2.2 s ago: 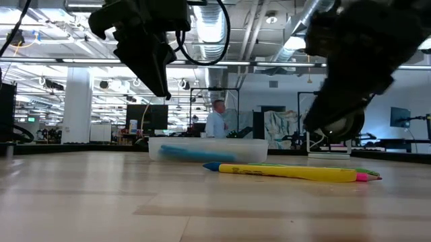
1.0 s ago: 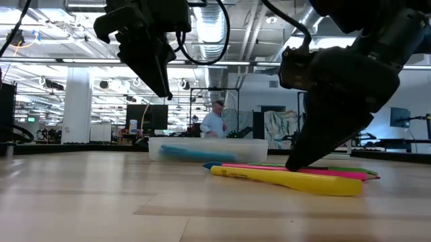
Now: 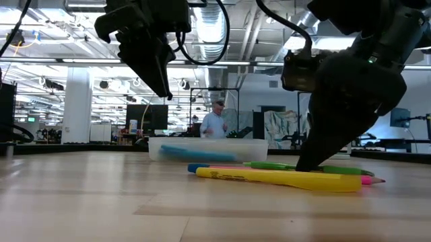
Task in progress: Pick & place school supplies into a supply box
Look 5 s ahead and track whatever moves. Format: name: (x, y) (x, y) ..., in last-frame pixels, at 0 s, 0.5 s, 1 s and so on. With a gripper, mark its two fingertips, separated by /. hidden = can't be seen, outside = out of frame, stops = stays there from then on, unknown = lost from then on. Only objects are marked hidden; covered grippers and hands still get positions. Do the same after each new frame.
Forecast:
green pen: (308, 168) (304, 167) (293, 156) (281, 144) (254, 130) (223, 114) (218, 130) (213, 145) (210, 154) stops
robot's left gripper: (167, 97)/(164, 96) (169, 97)/(165, 96) (169, 97)/(166, 96) (169, 97)/(166, 96) (147, 99)/(142, 99) (148, 68)/(145, 67) (146, 63)/(144, 63) (148, 62)/(146, 62) (149, 62)/(147, 62) (172, 47)/(169, 45) (198, 56)/(194, 49)
robot's right gripper: (303, 179)/(303, 179) (301, 178)/(301, 177) (291, 165)/(291, 165) (277, 149)/(278, 149) (248, 118)/(249, 118) (221, 115)/(221, 116) (214, 114)/(215, 114) (213, 114)/(215, 114) (208, 109)/(213, 112) (222, 103)/(226, 106) (323, 114)/(325, 116)

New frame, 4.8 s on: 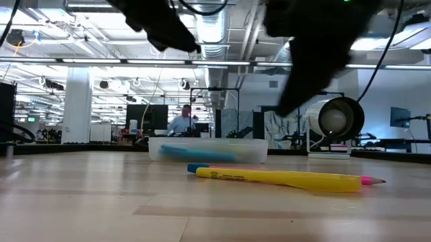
pink pencil with blue eraser: (286, 175) (286, 175) (286, 175) (287, 175) (288, 175) (288, 175) (288, 175) (291, 165) (297, 148) (271, 120) (221, 133)
robot's left gripper: (196, 48)/(193, 41) (207, 70)/(201, 63) (221, 130)/(214, 126) (212, 163)/(204, 163) (209, 168)/(202, 169) (208, 170)/(201, 171) (206, 170)/(201, 171) (204, 170)/(203, 171) (223, 155)/(223, 155) (225, 118)/(225, 118) (184, 129)/(184, 129)
robot's right gripper: (277, 114)/(280, 116) (387, 104)/(389, 109) (400, 102)/(402, 107) (399, 106)/(402, 110) (399, 106)/(402, 110) (386, 107)/(390, 110) (370, 109)/(374, 111) stops

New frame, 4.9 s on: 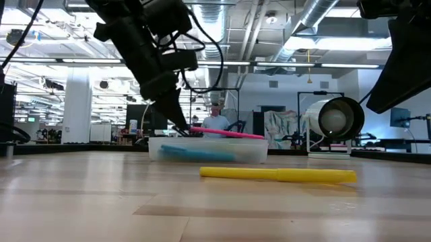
pink pencil with blue eraser: (223, 132) (212, 138) (211, 140) (213, 144) (215, 148) (217, 153) stops
robot's left gripper: (188, 127)/(188, 127) (177, 131)/(177, 132) (176, 132)/(176, 133) (175, 127)/(177, 129) (171, 104)/(170, 103) (160, 59)/(158, 54) (150, 56)/(146, 52) (149, 57)/(146, 53) (149, 58)/(147, 53) (147, 62)/(144, 58) (148, 62)/(145, 58)
robot's right gripper: (372, 110)/(376, 112) (372, 110)/(376, 112) (369, 109)/(373, 110) (349, 108)/(354, 110) (312, 104)/(317, 107) (295, 139)/(295, 140) (315, 180)/(312, 179) (293, 158)/(289, 158) (294, 177)/(288, 174) (301, 181)/(298, 179) (297, 180)/(295, 179)

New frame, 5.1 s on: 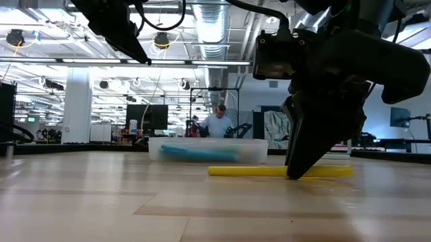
yellow highlighter: (280, 171) (280, 171) (278, 171) (268, 159) (245, 137) (223, 116) (215, 114) (209, 124) (209, 152) (209, 152) hidden
robot's left gripper: (148, 62)/(145, 58) (149, 61)/(147, 57) (151, 59)/(149, 55) (151, 59)/(149, 55) (148, 62)/(145, 58) (132, 68)/(129, 65) (124, 58)/(121, 55) (123, 53)/(121, 50) stops
robot's right gripper: (297, 180)/(295, 179) (297, 180)/(294, 179) (295, 178)/(293, 177) (282, 165)/(281, 165) (264, 144)/(264, 144) (230, 116)/(230, 116) (220, 116)/(221, 116) (213, 116)/(215, 116) (203, 111)/(206, 113) (203, 142)/(207, 144) (202, 148)/(207, 149)

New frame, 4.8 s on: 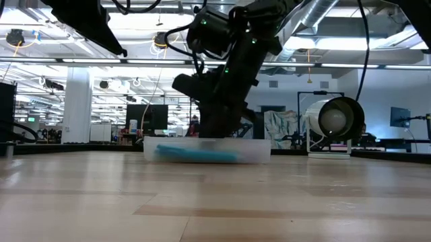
green pen: (207, 155) (210, 159) (232, 167) (247, 170) (262, 173) (277, 176) (279, 176) (270, 173) (266, 172) stops
pink pencil with blue eraser: (215, 153) (221, 155) (249, 161) (268, 163) (286, 164) (304, 166) (303, 166) (292, 164) (288, 163) (285, 163) (283, 163)
translucent supply box with gray lid: (207, 150) (214, 151) (245, 155) (262, 157) (278, 158) (294, 160) (293, 159) (280, 158) (274, 158) (272, 157) (269, 157)
blue marker: (196, 155) (201, 157) (230, 161) (250, 163) (270, 165) (290, 167) (287, 166) (278, 164) (275, 163) stops
robot's left gripper: (123, 54)/(121, 52) (126, 53)/(124, 51) (130, 49)/(130, 49) (132, 50)/(132, 50) (132, 50)/(132, 50) (136, 52)/(136, 54) (138, 59)/(138, 62) (135, 54)/(135, 56) (128, 44)/(129, 44) stops
robot's right gripper: (201, 148)/(206, 149) (209, 152)/(213, 153) (249, 166)/(250, 167) (308, 174)/(303, 173) (266, 129)/(267, 131) (269, 135)/(277, 138) (273, 164)/(281, 166) (262, 164)/(265, 164) (254, 153)/(261, 155) (253, 154)/(275, 158) (226, 114)/(249, 121)

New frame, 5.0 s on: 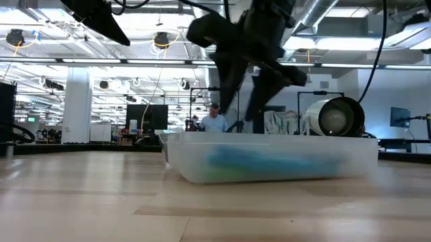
green pen: (264, 171) (264, 171) (264, 171) (277, 174) (290, 177) (303, 179) (293, 179) (291, 175) (321, 158) (322, 179) (321, 179)
translucent supply box with gray lid: (269, 157) (269, 157) (269, 157) (276, 159) (284, 161) (292, 163) (270, 162) (253, 158) (251, 143) (240, 160) (239, 160)
blue marker: (272, 162) (272, 162) (272, 162) (290, 164) (308, 167) (327, 169) (314, 168) (303, 167) hidden hidden hidden
robot's left gripper: (128, 45)/(129, 45) (127, 45)/(129, 45) (127, 45)/(128, 45) (127, 46)/(128, 45) (126, 46)/(128, 46) (126, 46)/(128, 46) (124, 48)/(125, 48) (125, 48)/(125, 48) (125, 48)/(125, 48) (124, 48)/(125, 48) (115, 57)/(114, 58)
robot's right gripper: (226, 114)/(249, 121) (213, 128)/(232, 133) (222, 142)/(240, 148) (224, 143)/(243, 149) (231, 143)/(246, 149) (233, 145)/(254, 152) (225, 173)/(247, 178) (219, 172)/(232, 175) (227, 174)/(229, 175) (207, 154)/(207, 155) (195, 113)/(200, 119)

